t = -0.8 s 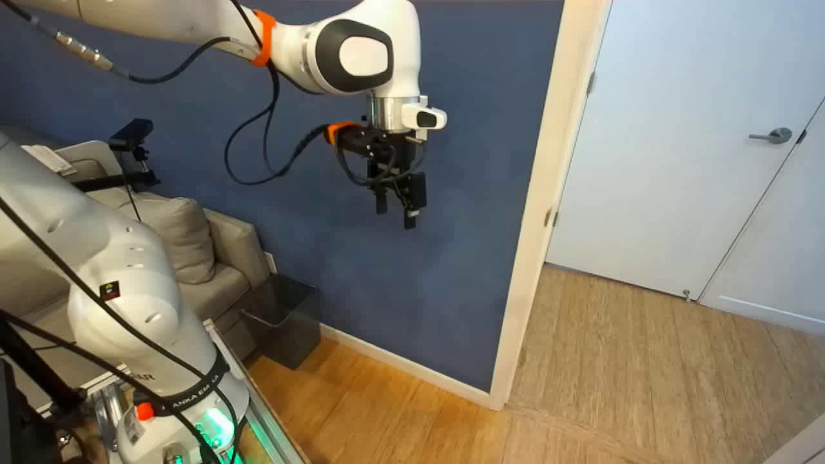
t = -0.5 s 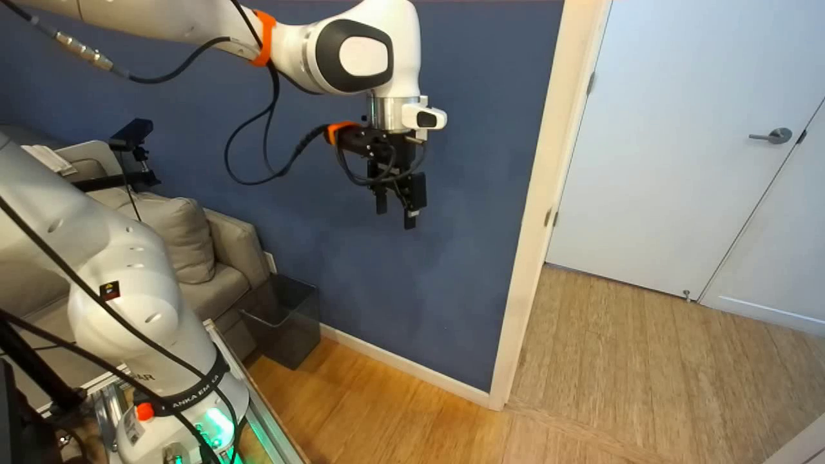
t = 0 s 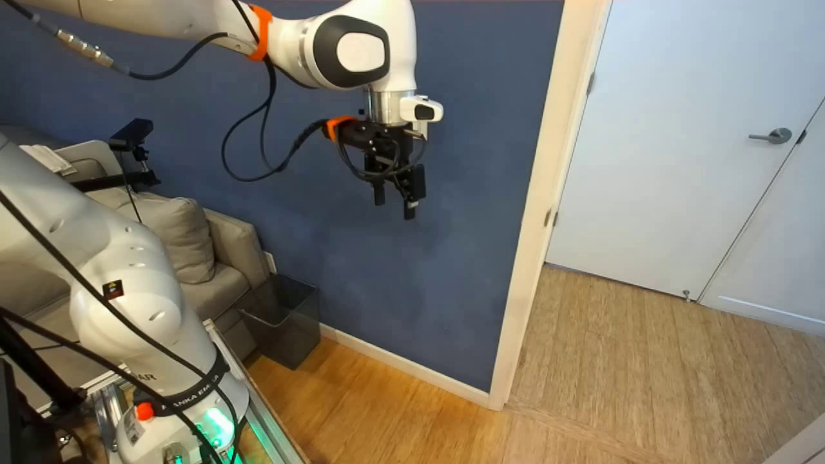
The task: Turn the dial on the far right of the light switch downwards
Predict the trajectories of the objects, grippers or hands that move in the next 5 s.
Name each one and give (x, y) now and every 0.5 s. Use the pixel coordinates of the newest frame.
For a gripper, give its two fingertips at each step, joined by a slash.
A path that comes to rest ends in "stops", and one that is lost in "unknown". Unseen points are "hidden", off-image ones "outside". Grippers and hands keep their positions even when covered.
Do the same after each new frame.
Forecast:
gripper: (410, 218)/(382, 205) (393, 174)/(361, 160) (364, 150)/(340, 126) (371, 132)/(364, 116) (388, 108)/(388, 108) (389, 106)/(389, 105) (388, 107)/(388, 107) (401, 114)/(401, 114) (410, 109)/(410, 109) stops

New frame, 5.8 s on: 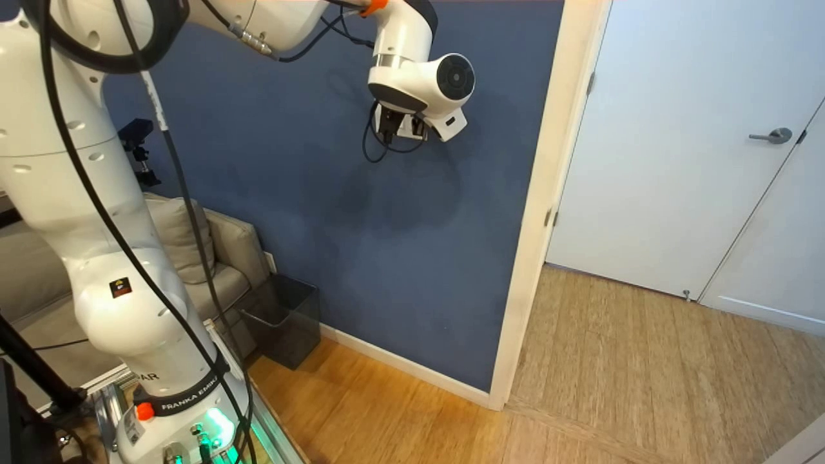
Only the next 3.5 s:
gripper: (413, 117)/(413, 117) (413, 119)/(413, 119) (413, 121)/(413, 121) (413, 125)/(413, 125) (414, 119)/(415, 118) (402, 127)/(402, 126) (368, 118)/(363, 105) (346, 94)/(327, 73)

